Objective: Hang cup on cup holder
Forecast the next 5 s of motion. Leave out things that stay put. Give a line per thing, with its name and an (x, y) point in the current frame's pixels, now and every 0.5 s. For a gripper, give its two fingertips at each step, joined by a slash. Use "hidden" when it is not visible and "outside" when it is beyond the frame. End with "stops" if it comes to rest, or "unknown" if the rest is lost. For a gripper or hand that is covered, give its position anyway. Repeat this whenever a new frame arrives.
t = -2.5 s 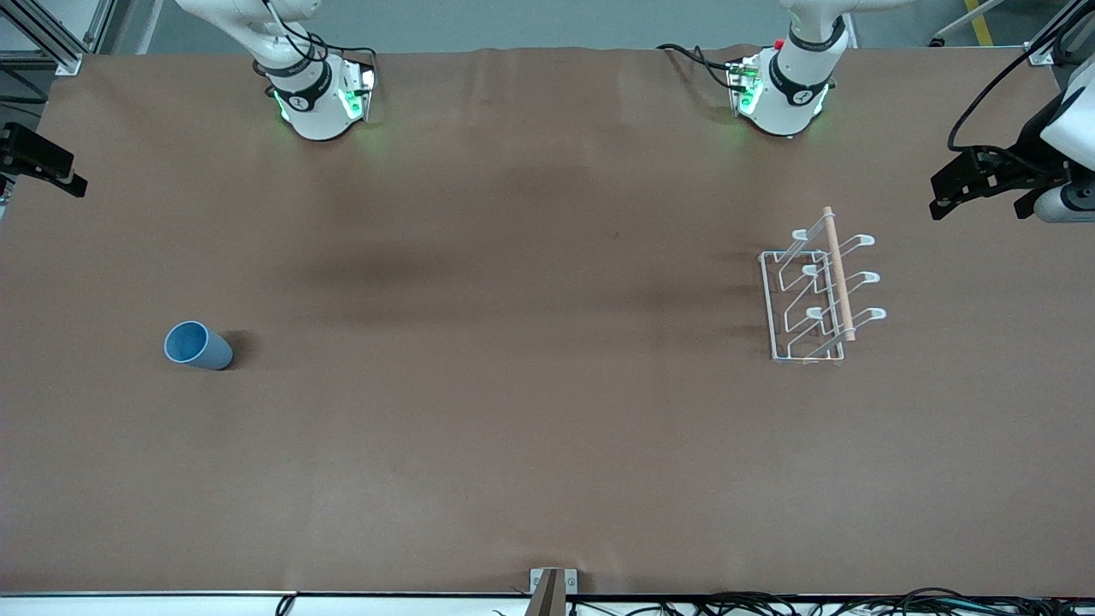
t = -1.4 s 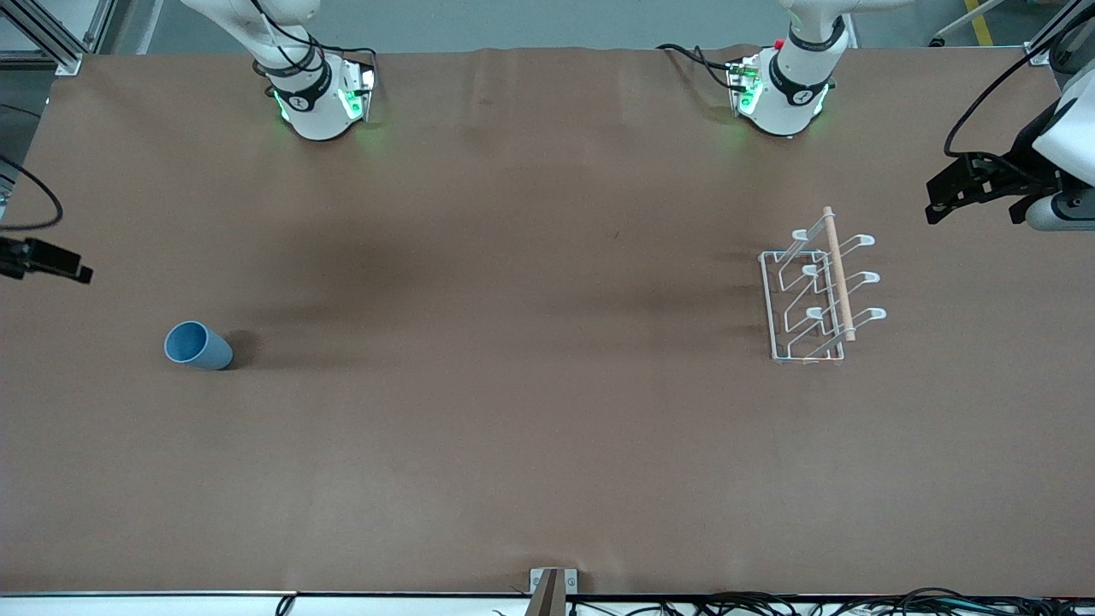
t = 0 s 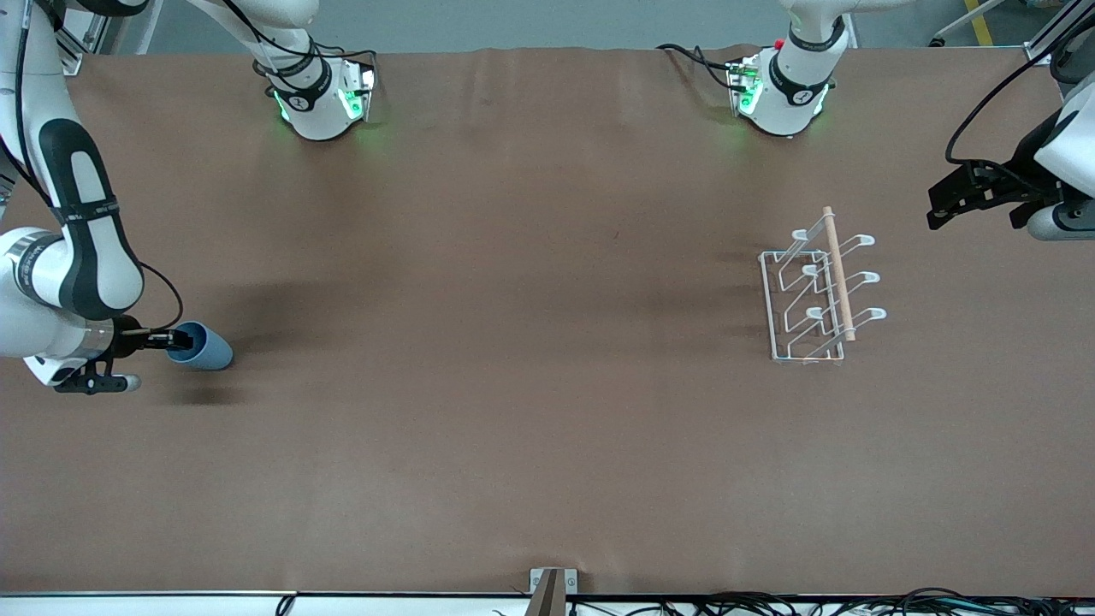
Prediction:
blue cup: (200, 346) (207, 337) (269, 307) (358, 284) (443, 258) (489, 245) (507, 244) (512, 237) stops
robot's left gripper: (934, 223)/(1010, 222) (935, 223)/(1011, 222) (931, 223)/(1007, 222) (882, 221)/(956, 226) (729, 206)/(798, 232) (581, 181)/(638, 223) (523, 168)/(570, 214) (520, 184)/(562, 229) (512, 187)/(550, 233) (513, 211)/(544, 256) (516, 225)/(537, 260)
robot's right gripper: (164, 342)/(187, 341) (180, 339)/(182, 339) (249, 307)/(251, 307) (343, 287)/(344, 286) (432, 260)/(432, 259) (487, 240)/(487, 239) (500, 242)/(500, 242) (502, 229)/(502, 229) stops

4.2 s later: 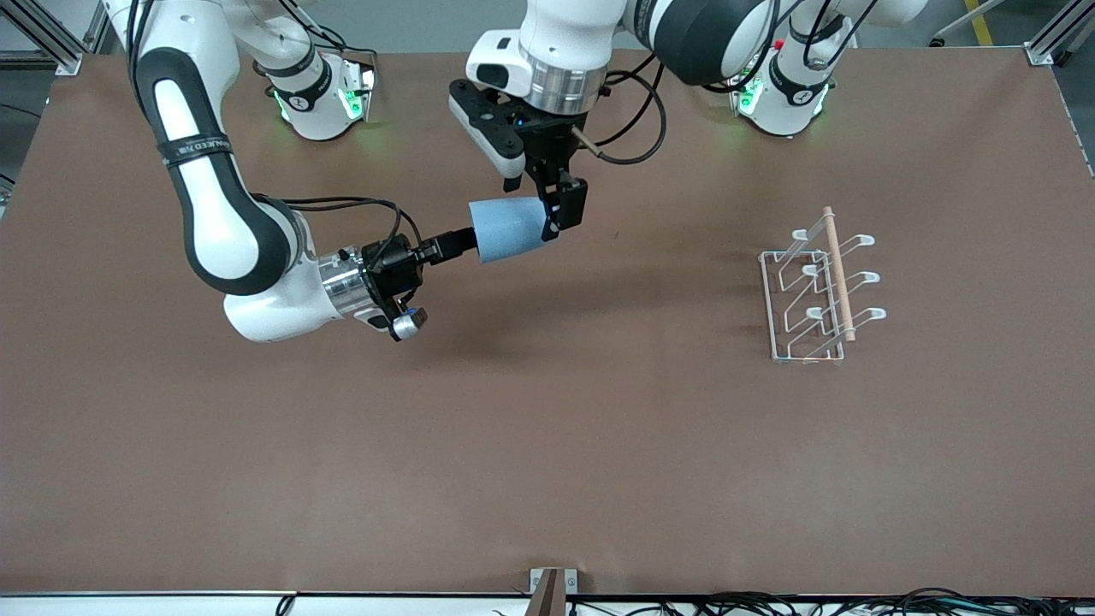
blue cup: (512, 228) (511, 230) (511, 234) (547, 255) (662, 287) (793, 316) (850, 301) (843, 301) (833, 300) (821, 305) (810, 313)
robot's left gripper: (511, 193)/(546, 238) (515, 216)/(543, 260) (518, 227)/(538, 262) (552, 241)/(572, 275) (668, 275)/(691, 309) (812, 295)/(831, 335) (870, 280)/(885, 321) (859, 280)/(872, 318) (847, 284)/(861, 319) (837, 282)/(857, 323) (832, 274)/(868, 311)
robot's right gripper: (504, 226)/(504, 225) (504, 226)/(504, 226) (502, 230)/(502, 229) (492, 236)/(496, 235) (395, 274)/(413, 272) (268, 293)/(303, 292) (150, 291)/(199, 292) (42, 273)/(106, 273) outside/(71, 253) outside/(53, 231) outside/(75, 219)

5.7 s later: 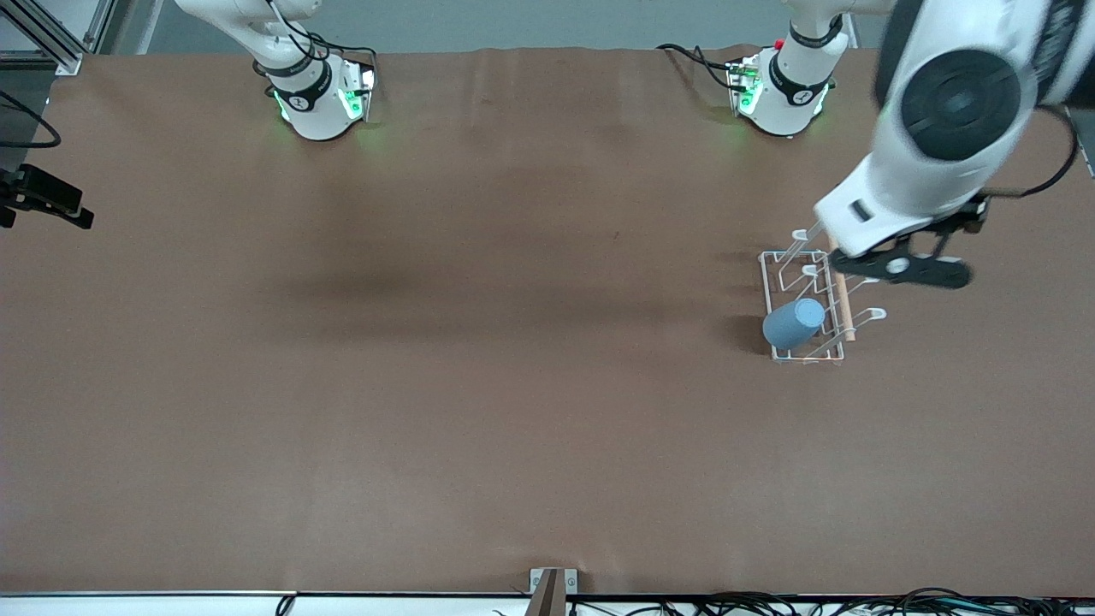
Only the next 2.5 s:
robot's left gripper: (858, 219)/(938, 227) (865, 219)/(952, 217) (856, 223)/(935, 225) (922, 209)/(999, 204) (933, 188)/(1008, 181) (923, 174)/(999, 175)

